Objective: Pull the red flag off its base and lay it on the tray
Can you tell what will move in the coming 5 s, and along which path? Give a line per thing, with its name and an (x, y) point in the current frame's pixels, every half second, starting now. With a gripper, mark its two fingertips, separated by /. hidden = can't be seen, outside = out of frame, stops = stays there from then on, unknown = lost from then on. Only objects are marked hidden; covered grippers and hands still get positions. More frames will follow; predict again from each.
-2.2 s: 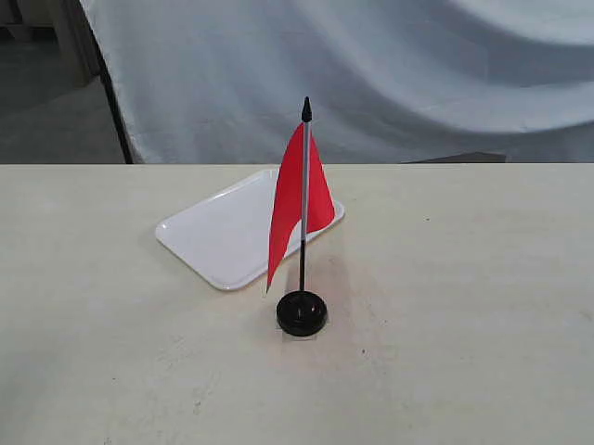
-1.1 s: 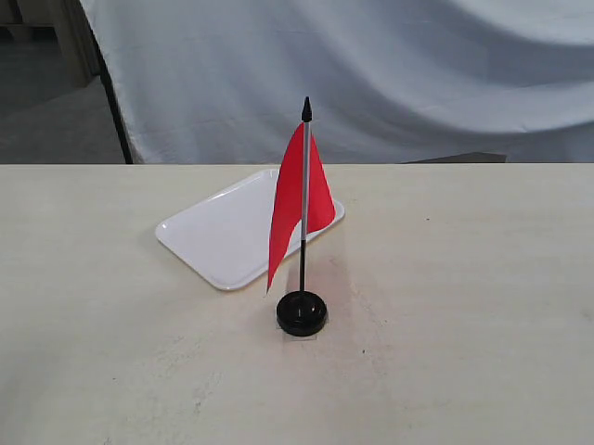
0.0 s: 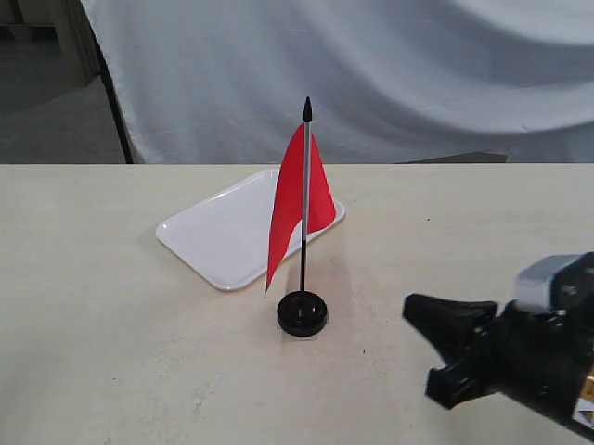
red flag on pole: (300, 195) (300, 195) (300, 195) (299, 196) (296, 197) (310, 161) (337, 99) (266, 186) (249, 225) stops
robot's right gripper: (408, 304)/(408, 304) (351, 336)/(352, 336) (317, 341)/(385, 293) (276, 269)/(337, 222) (287, 256)/(308, 239) (292, 226)/(294, 224) (349, 146)/(352, 144) (313, 157)/(313, 154) (306, 196)/(306, 194) (309, 215)/(305, 184) (307, 202)/(307, 169)

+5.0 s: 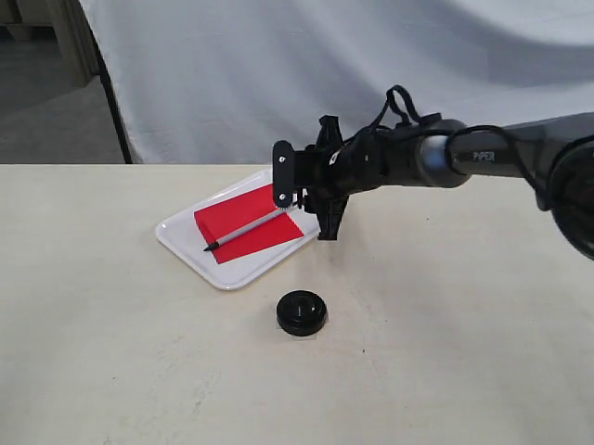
robot's right gripper: (307, 202)/(307, 169) (416, 196)/(416, 196) outside outside outside outside outside outside outside stops

